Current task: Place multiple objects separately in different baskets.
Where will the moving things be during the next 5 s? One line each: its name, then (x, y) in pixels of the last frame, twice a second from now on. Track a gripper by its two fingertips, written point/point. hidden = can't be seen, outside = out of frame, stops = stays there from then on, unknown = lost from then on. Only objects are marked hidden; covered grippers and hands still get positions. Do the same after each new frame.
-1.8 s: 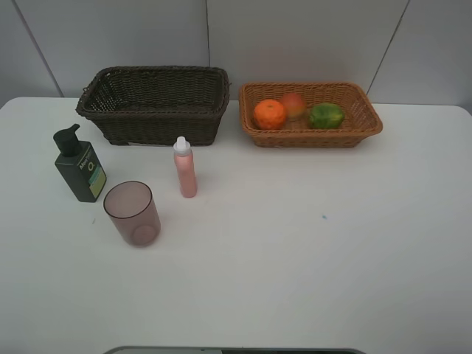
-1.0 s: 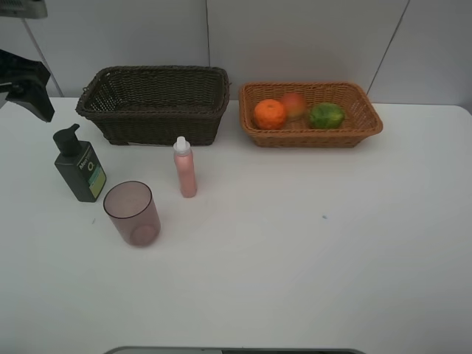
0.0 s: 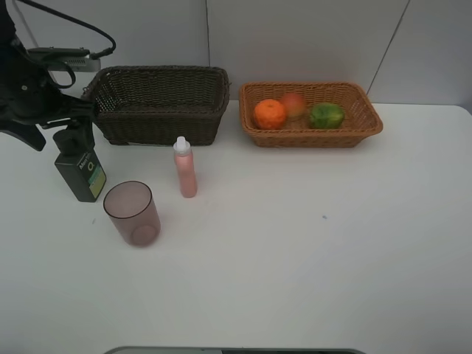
dark green pump bottle: (80, 165) (80, 165) (80, 165) (80, 166) (80, 166) (78, 168) (86, 136) (95, 95) (105, 55) (125, 84) (133, 90)
black robot gripper: (40, 150)/(90, 148) (55, 157)/(101, 157) (60, 164)/(99, 164) (63, 163)/(92, 165) (63, 163)/(92, 165) (62, 164)/(92, 166) (70, 131)/(99, 133) (79, 90)/(108, 92) (88, 48)/(117, 50) (111, 80)/(136, 82) (118, 90)/(144, 90)

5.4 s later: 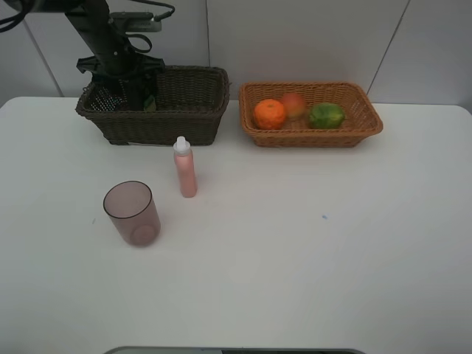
black robot gripper: (118, 93)/(153, 92) (107, 67)/(149, 70) (121, 80)/(166, 84) (139, 104)/(185, 109) (157, 128)/(205, 133) (162, 141)/(208, 147) (162, 152)/(206, 158) (162, 162)/(203, 169) (167, 164)/(198, 171) (172, 164)/(194, 170) (172, 162)/(194, 168)

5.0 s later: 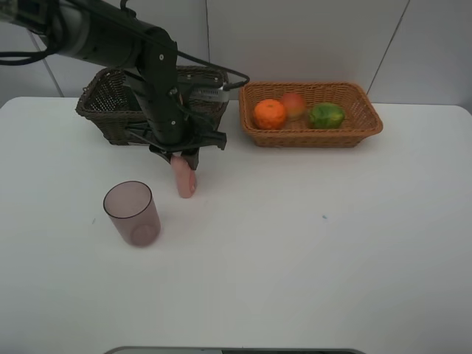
pink bottle with white cap: (182, 169) (181, 150) (167, 108) (166, 76) (178, 62) (182, 84) (182, 95) stops
black robot gripper: (172, 164)/(194, 170) (169, 145)/(193, 151) (153, 102)/(180, 107) (151, 69)/(178, 74) (166, 55)/(190, 60) (169, 77)/(191, 82) (166, 84)/(191, 90) (157, 80)/(189, 87) (149, 76)/(188, 84) (125, 101)/(161, 110) (91, 149)/(114, 161)

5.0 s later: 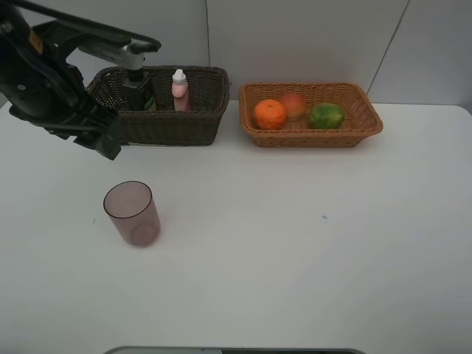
translucent mauve cup: (133, 213) (133, 213) (133, 213) (133, 213) (133, 213) (134, 211) (134, 210) (135, 197) (139, 120) (143, 73) (148, 74)
black robot gripper: (90, 147)/(114, 159) (98, 175)/(119, 186) (115, 186)/(134, 197) (120, 201)/(137, 208) (123, 210)/(140, 213) (125, 210)/(144, 210) (128, 210)/(148, 206) (128, 198)/(148, 193) (119, 116)/(137, 112) (119, 68)/(136, 64) (125, 70)/(140, 66)

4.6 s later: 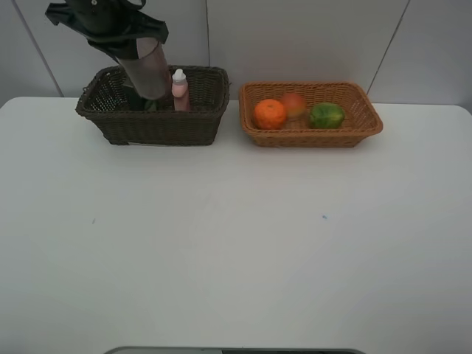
translucent mauve cup: (145, 68) (149, 76) (153, 89) (155, 97) stops
black robot gripper: (120, 63)/(136, 59) (126, 71)/(141, 68) (132, 83)/(146, 81) (135, 90)/(148, 88) (126, 89)/(153, 88) (123, 85)/(155, 86) outside outside outside outside outside

